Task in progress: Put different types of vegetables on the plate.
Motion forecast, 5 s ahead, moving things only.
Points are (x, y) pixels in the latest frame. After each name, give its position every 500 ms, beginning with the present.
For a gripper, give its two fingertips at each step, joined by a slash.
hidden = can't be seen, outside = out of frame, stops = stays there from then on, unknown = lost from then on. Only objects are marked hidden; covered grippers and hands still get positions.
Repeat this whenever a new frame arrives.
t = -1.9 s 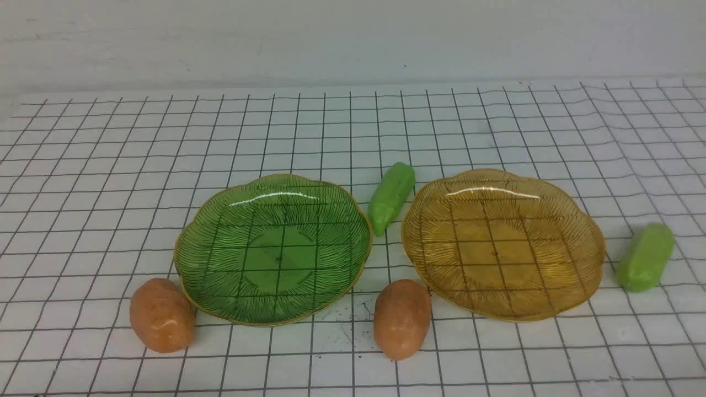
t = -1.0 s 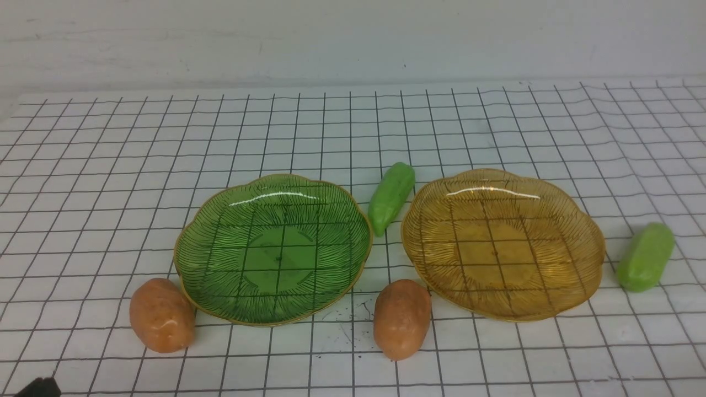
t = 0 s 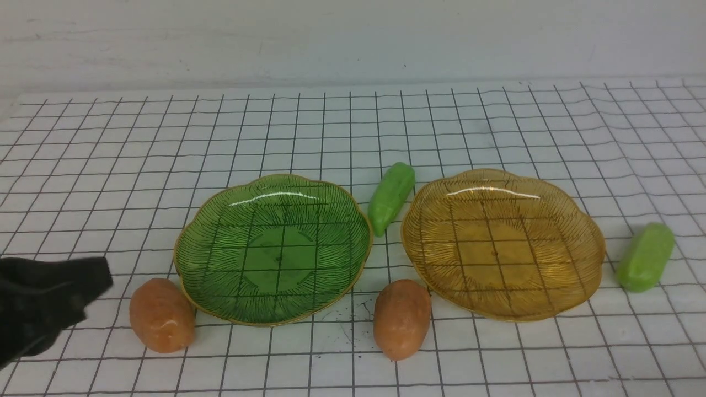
brown potato: (162, 315) (162, 315) (162, 317) (165, 312) (182, 262) (329, 198) (445, 253) (534, 253) (555, 238) (564, 233) (564, 233)
robot's left gripper: (104, 274)/(104, 274) (136, 295)/(137, 295) (138, 287)/(167, 277) (143, 320)/(189, 302) (127, 300)/(172, 288) (360, 156)/(401, 167) (447, 226)/(490, 243) (422, 206)/(436, 211) (297, 125)/(297, 125) (196, 181)/(196, 181) (182, 173)/(182, 173)
robot's right gripper: outside outside outside outside outside outside outside (645, 297)/(645, 297) (487, 317)/(488, 317) (402, 304)/(438, 310) (379, 314)/(427, 328)

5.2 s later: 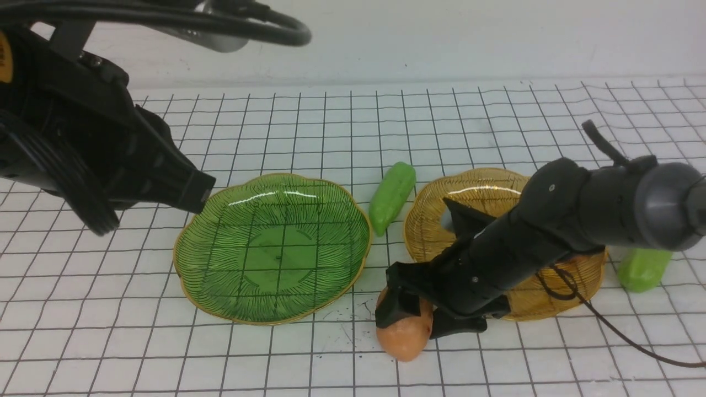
brown potato: (404, 321) (426, 298) (450, 268) (466, 242) (449, 236) stops
green gourd: (392, 197) (392, 197) (392, 197) (392, 197) (392, 197) (392, 197) (378, 158) (361, 108) (289, 158) (226, 230) (239, 267)
robot's left gripper: (181, 176)/(181, 176) (191, 188)/(191, 188) (301, 228)/(301, 228) (376, 147)/(376, 147) (374, 138)/(396, 146) (374, 164)/(407, 174) (383, 184)/(408, 191) (354, 87)/(383, 98) (272, 27)/(305, 40) (211, 204)/(242, 210) (226, 229)/(265, 243)
robot's right gripper: (382, 320)/(422, 329) (435, 281)/(476, 272) (502, 265)/(548, 268) (543, 260)/(592, 252) (663, 180)/(696, 178) (700, 162)/outside (699, 162)/outside outside outside outside (653, 202)/(701, 222)

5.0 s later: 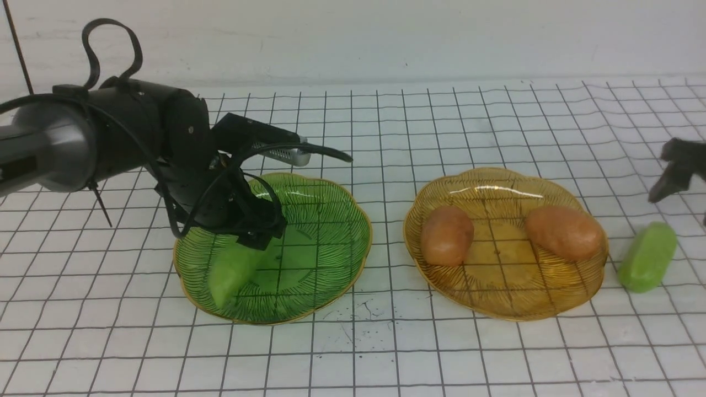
green gourd: (239, 267) (252, 265) stops
green gourd: (646, 257) (656, 265) (643, 139) (350, 225) (295, 237) (293, 243) stops
robot's left gripper: (226, 229)/(265, 243) (199, 200)/(214, 206) (53, 227)/(53, 227) outside outside outside outside outside outside outside outside
robot's right gripper: (653, 202)/(701, 222) (639, 248)/(676, 260) (629, 124)/(662, 138) (331, 194)/(361, 200) (298, 217)/(339, 235) (421, 65)/(426, 66) outside outside outside stops

